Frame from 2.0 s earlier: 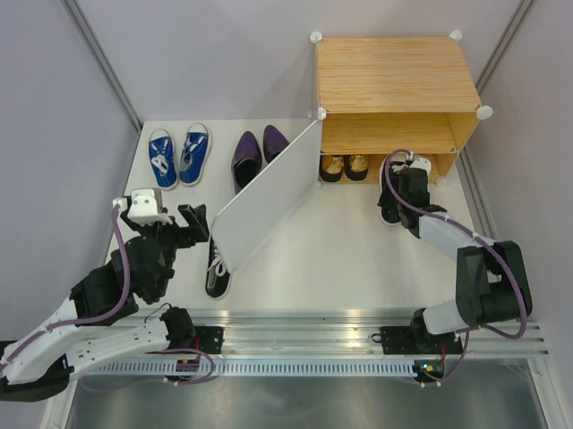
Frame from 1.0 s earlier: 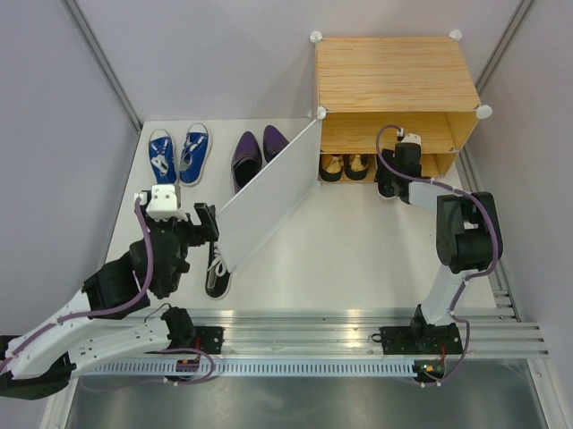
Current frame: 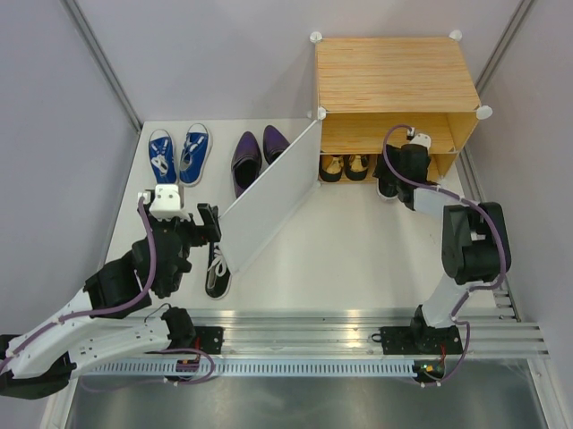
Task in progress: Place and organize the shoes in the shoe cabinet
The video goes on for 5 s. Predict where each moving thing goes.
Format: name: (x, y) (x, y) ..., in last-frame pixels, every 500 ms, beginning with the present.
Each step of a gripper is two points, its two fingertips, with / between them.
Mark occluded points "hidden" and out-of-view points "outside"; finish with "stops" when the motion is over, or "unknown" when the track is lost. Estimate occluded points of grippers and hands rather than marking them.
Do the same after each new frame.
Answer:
white cabinet door: (271, 198) (271, 198) (270, 198) (270, 198) (270, 198) (270, 198) (270, 198) (270, 198) (276, 201) (282, 204) (282, 204)
robot's left gripper: (180, 206)/(216, 206) (175, 206)/(211, 206) (175, 206)/(211, 206) (176, 206)/(212, 206) (176, 206)/(212, 206) (177, 206)/(213, 206) (164, 208)/(199, 205) (153, 212)/(190, 202) (196, 214)/(230, 214) (212, 225)/(245, 228) (206, 248)/(235, 241)
robot's right gripper: (380, 167)/(406, 174) (391, 181)/(405, 185) (390, 208)/(390, 208) (387, 192)/(387, 192) (387, 182)/(387, 182) (386, 179)/(388, 180) (380, 187)/(393, 191) (376, 206)/(390, 210) (374, 212)/(388, 215) stops

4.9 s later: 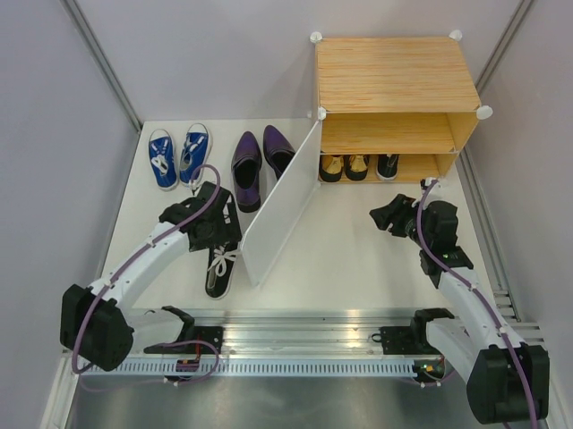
black sneaker with white laces: (222, 260) (218, 250) (215, 239) (211, 229) (177, 174) (166, 143) (203, 153) (299, 181) (360, 228) (374, 232) (377, 224)
white cabinet door: (282, 204) (282, 204) (282, 204) (282, 204) (281, 203) (276, 201) (267, 195) stops
robot's left gripper: (206, 246)/(236, 239) (212, 257)/(235, 250) (222, 259)/(222, 259) (209, 233)/(209, 233) (175, 171)/(175, 171) (171, 160)/(171, 160) (203, 166)/(203, 166) (289, 188)/(289, 188) (364, 242)/(364, 242) (373, 224)/(378, 224) (373, 216)/(392, 216)
robot's right gripper: (371, 212)/(386, 215) (373, 209)/(388, 212) (374, 209)/(390, 212) (372, 211)/(386, 213) (321, 234)/(333, 230) (266, 236)/(279, 229) (255, 218)/(270, 211) (367, 177)/(392, 183) (463, 199)/(487, 220) (442, 201)/(471, 221) (434, 206)/(462, 225)

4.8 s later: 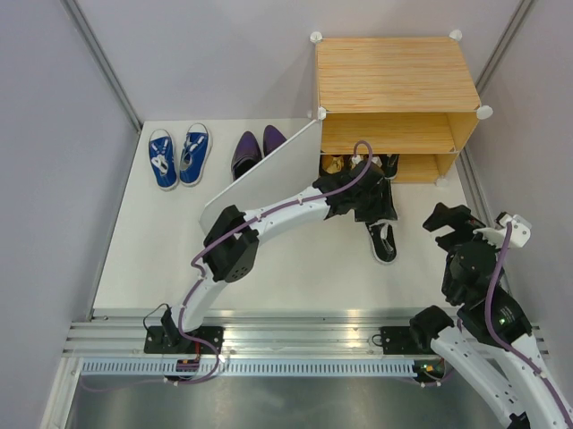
black sneaker with white laces: (377, 224) (377, 224) (377, 224) (377, 224) (376, 224) (376, 222) (389, 214) (418, 206) (419, 193) (420, 179) (423, 175)
robot's left gripper: (378, 220)/(396, 218) (310, 161)/(335, 167) (201, 192)/(232, 196) stops
robot's right gripper: (439, 203)/(468, 223) (407, 213)/(436, 228) (369, 232)/(400, 234) (369, 232)/(398, 234) (363, 237)/(391, 239) (366, 233)/(385, 235) (384, 219)/(404, 223) (405, 217)/(424, 226) (404, 192)/(422, 200) (411, 179)/(430, 185) (415, 178)/(434, 183)

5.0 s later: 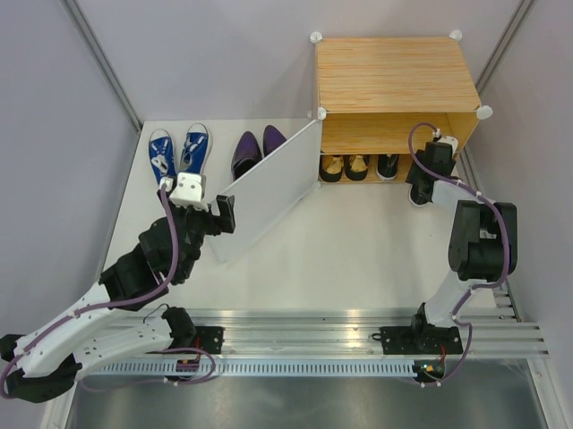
robot's right gripper: (416, 177)/(434, 183) (415, 175)/(437, 182) (416, 171)/(442, 181) (434, 174)/(451, 184) (442, 223)/(446, 227) (438, 212)/(442, 215) (437, 188)/(440, 192) (426, 216)/(430, 220) (424, 196)/(428, 201) (426, 186)/(430, 191) (411, 198)/(414, 204)

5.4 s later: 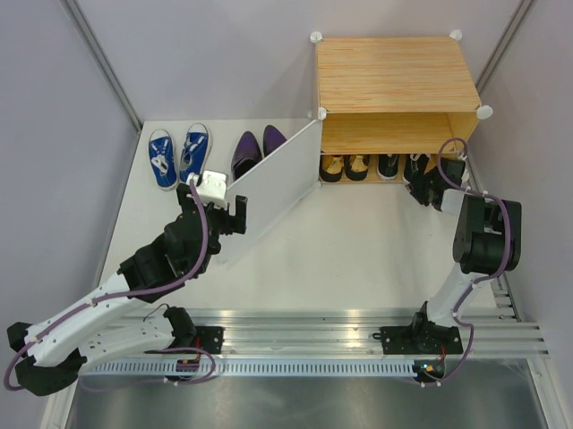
white cabinet door: (265, 193) (266, 193) (269, 196) (271, 198) (271, 198) (270, 198) (270, 198) (269, 198) (284, 203) (312, 214) (312, 214)
robot's left gripper: (208, 192)/(243, 199) (208, 192)/(243, 199) (208, 192)/(243, 199) (210, 192)/(245, 200) (212, 192)/(247, 200) (213, 193)/(248, 201) (209, 186)/(244, 200) (172, 160)/(211, 155) (226, 201)/(252, 201) (255, 217)/(283, 225) (218, 182)/(247, 175)
robot's right gripper: (409, 186)/(412, 191) (409, 184)/(413, 189) (415, 184)/(418, 189) (417, 185)/(421, 189) (424, 184)/(427, 188) (423, 181)/(429, 187) (410, 199)/(423, 211) (415, 200)/(424, 208) (412, 205)/(423, 212) (409, 205)/(419, 212) (403, 208)/(414, 215)

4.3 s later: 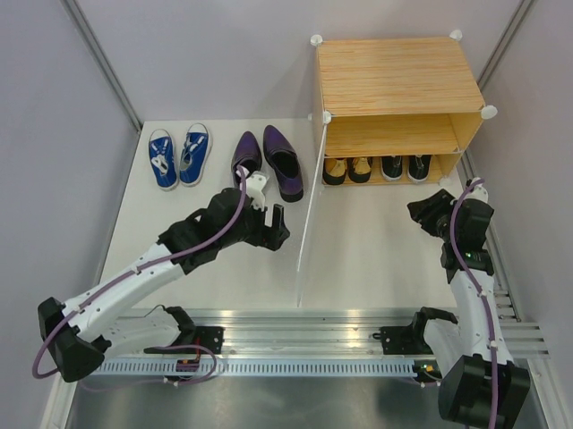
purple loafer: (247, 172) (247, 172) (247, 172) (240, 161) (232, 150) (223, 134) (217, 117) (262, 136) (343, 202) (351, 244) (349, 237)
white cabinet door: (312, 214) (312, 214) (312, 214) (312, 214) (312, 214) (302, 211) (277, 202) (266, 196) stops
robot's left gripper: (261, 222)/(288, 233) (228, 192)/(258, 189) (211, 168)/(235, 158) (227, 196)/(242, 190) (230, 197)/(230, 197) (205, 170)/(205, 170) (198, 158)/(198, 158) (223, 167)/(223, 167) (323, 246)/(323, 246) (325, 259)/(325, 259) (325, 249)/(341, 247)
robot's right gripper: (409, 205)/(420, 212) (405, 207)/(416, 214) (400, 208)/(410, 215) (398, 208)/(408, 215) (392, 210)/(402, 216) (341, 225)/(351, 226) (286, 231)/(299, 229) (348, 200)/(367, 204) (443, 193)/(464, 208) (426, 206)/(451, 221) (403, 214)/(431, 225)

